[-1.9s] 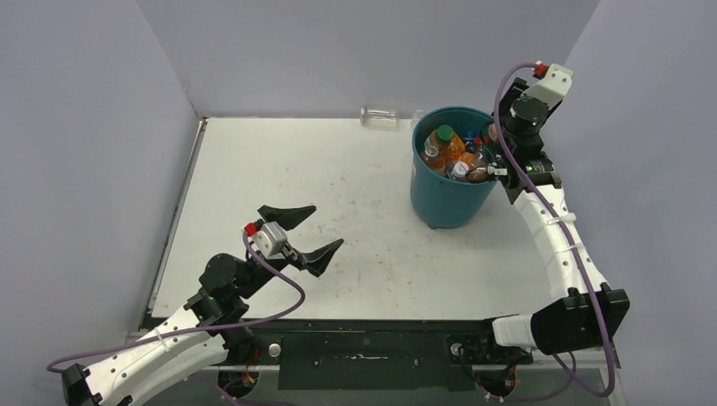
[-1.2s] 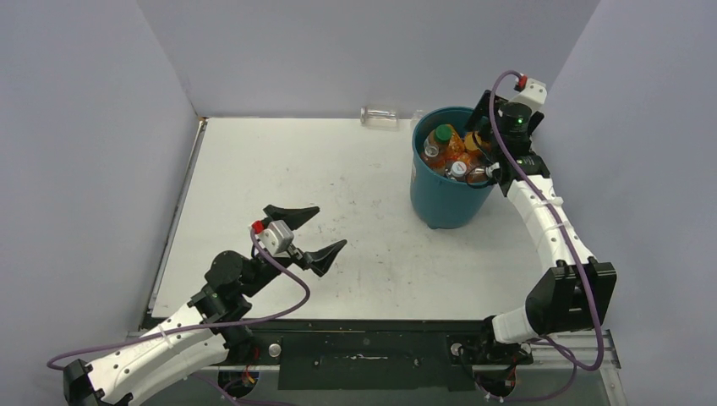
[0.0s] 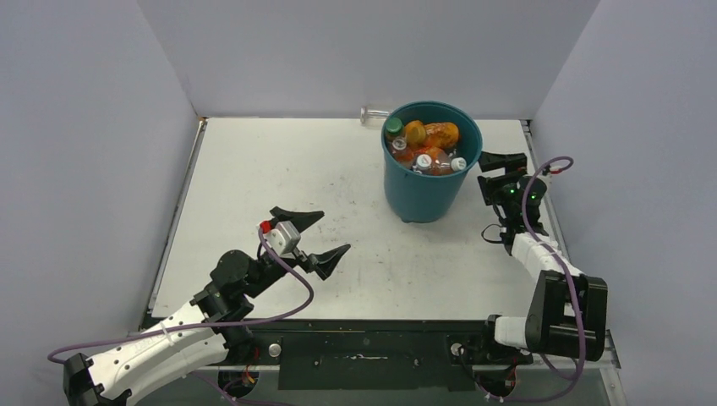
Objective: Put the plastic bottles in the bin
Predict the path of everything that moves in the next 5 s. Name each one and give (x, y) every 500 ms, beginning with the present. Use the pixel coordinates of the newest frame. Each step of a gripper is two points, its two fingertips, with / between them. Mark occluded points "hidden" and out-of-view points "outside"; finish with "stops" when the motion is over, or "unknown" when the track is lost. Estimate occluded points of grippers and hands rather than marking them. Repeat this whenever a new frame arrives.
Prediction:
teal bin: (429, 160) (412, 159) (395, 157) (384, 156) (384, 156) (384, 156) (384, 156) (384, 156) (384, 156) (384, 156) (386, 166)
orange bottle: (440, 135) (423, 133) (406, 132) (395, 131) (395, 131) (395, 131) (395, 131) (395, 131) (395, 131) (395, 131) (401, 147)
clear bottle with white cap: hidden hidden hidden (449, 128) (449, 128) (449, 127) (450, 116) (457, 98) (470, 98) (474, 113) (474, 116)
robot's left gripper: (324, 213)/(349, 243) (304, 203)/(336, 228) (297, 201)/(331, 221) (301, 203)/(334, 223) (298, 202)/(332, 221) (300, 202)/(333, 221) (296, 200)/(330, 216) (283, 149)/(316, 147) (313, 150)/(342, 147) (318, 153)/(345, 151) (330, 150)/(345, 149)
robot's right gripper: (477, 153)/(480, 176) (436, 164)/(445, 185) (469, 142)/(475, 167) (454, 125)/(453, 149) (447, 107)/(444, 130) (441, 115)/(440, 124) (443, 125)/(444, 131) (456, 99)/(460, 105) (475, 88)/(482, 93) (474, 108)/(482, 113) (475, 112)/(483, 117)

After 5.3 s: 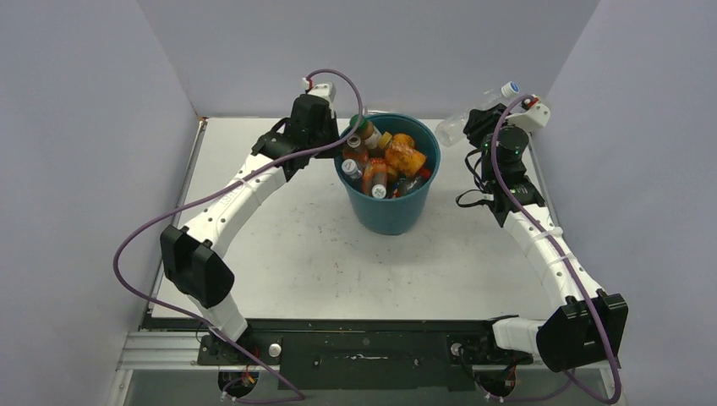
teal bin: (388, 173) (361, 173) (334, 174) (317, 174) stops
orange bottle: (406, 159) (378, 163) (350, 167) (333, 169) stops
clear bottle with white cap: (474, 117) (456, 111) (438, 106) (397, 104) (340, 113) (338, 113) (347, 100) (338, 99) (322, 88) (313, 86) (312, 98)
robot's left gripper: (338, 146)/(340, 146) (312, 148)/(314, 148) (259, 156)/(261, 155) (246, 157)/(281, 150) (217, 157)/(255, 149) (249, 137)/(284, 144) (302, 113)/(329, 141) (331, 124)/(345, 140) (322, 116)/(328, 119) (313, 108)/(320, 110) (315, 133)/(322, 133)
robot's right gripper: (475, 113)/(483, 118) (474, 114)/(482, 119) (467, 114)/(474, 119) (393, 100)/(402, 100) (330, 124)/(339, 118) (327, 125)/(336, 118) (345, 106)/(352, 100) (340, 111)/(345, 104) (357, 109)/(382, 98) (404, 125)/(435, 121) (406, 140)/(436, 138)

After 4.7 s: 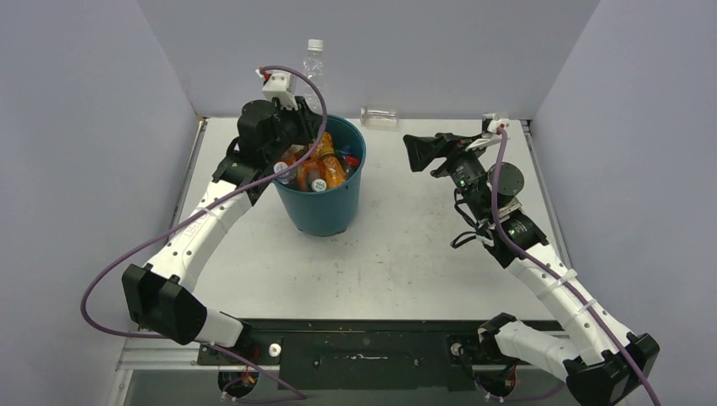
clear bottle with white cap: (314, 87) (310, 105) (312, 112) (316, 114) (319, 116) (315, 124) (307, 135) (306, 142) (306, 149) stops
robot's left gripper: (313, 116)/(320, 117) (315, 139)/(321, 139) (313, 142)/(319, 142) (308, 143)/(325, 144) (314, 146)/(316, 147) (308, 141)/(312, 142) (292, 153)/(296, 153) (288, 165)/(311, 168) (261, 159)/(298, 163) (245, 185)/(280, 187) (238, 187)/(274, 186)
robot's right gripper: (406, 136)/(437, 133) (404, 143)/(434, 141) (393, 143)/(421, 143) (390, 145)/(418, 145) (390, 145)/(418, 145) (390, 145)/(418, 144) (390, 145)/(417, 145) (390, 145)/(417, 145) (404, 136)/(427, 147) (399, 139)/(407, 158) (391, 113)/(390, 132)

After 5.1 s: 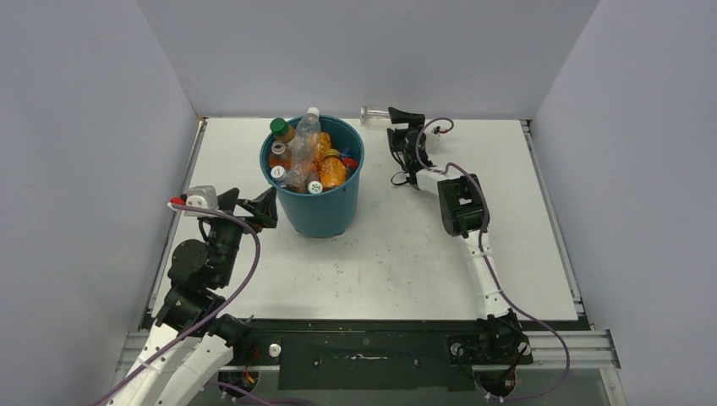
teal bin: (316, 175) (316, 175) (316, 175) (316, 175) (316, 175) (316, 175) (318, 175) (329, 174) (358, 175) (365, 175) (365, 175)
orange bottle: (333, 170) (333, 170) (333, 170) (333, 170) (333, 170) (333, 170) (335, 170) (348, 168) (377, 171) (384, 172) (384, 172)
clear bottle with white cap: (304, 150) (304, 150) (304, 150) (304, 153) (304, 155) (304, 155) (306, 155) (318, 154) (349, 155) (357, 155) (357, 155)
clear wide-mouth jar: (380, 117) (376, 113) (373, 112) hidden hidden hidden hidden hidden (310, 140) (315, 152) (321, 161)
robot's left gripper: (238, 187)/(274, 186) (243, 191)/(278, 190) (248, 193)/(283, 192) (243, 194)/(278, 193) (242, 194)/(276, 193) (218, 206)/(242, 182) (248, 207)/(255, 184) (279, 192)/(286, 175) (311, 187)/(320, 172) (270, 150)/(290, 131) (296, 135)/(320, 139)
robot's right gripper: (389, 111)/(388, 131) (386, 103)/(385, 123) (385, 106)/(385, 122) (392, 127)/(392, 130) (379, 119)/(388, 135) (379, 145)/(393, 161) (379, 152)/(392, 168) (366, 169)/(380, 184) (403, 163)/(417, 180) (432, 166)/(445, 185) (431, 180)/(447, 197)

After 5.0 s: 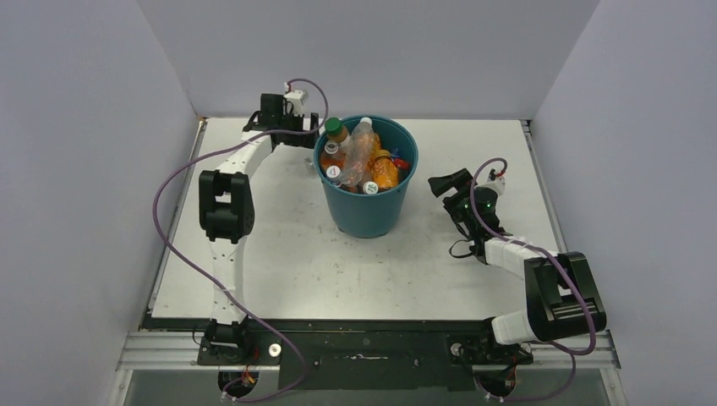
clear wide-mouth jar: (322, 162) (323, 162) (320, 161) (265, 114) (262, 89) (329, 168) (358, 182) (366, 163) (375, 153) (408, 138) (398, 150)
robot's left gripper: (296, 138)/(321, 143) (310, 149)/(330, 160) (313, 158)/(326, 164) (242, 125)/(263, 120) (242, 94)/(268, 111) (337, 176)/(343, 199) (358, 184)/(366, 208) (360, 172)/(370, 195) (348, 172)/(365, 204) (282, 176)/(313, 197) (286, 187)/(318, 202)
robot's right gripper: (431, 180)/(446, 197) (424, 183)/(440, 200) (424, 186)/(440, 202) (434, 170)/(452, 186) (432, 130)/(453, 132) (402, 158)/(415, 138) (358, 168)/(374, 146) (339, 182)/(361, 160) (347, 165)/(366, 153) (390, 129)/(413, 131) (376, 143)/(406, 146)

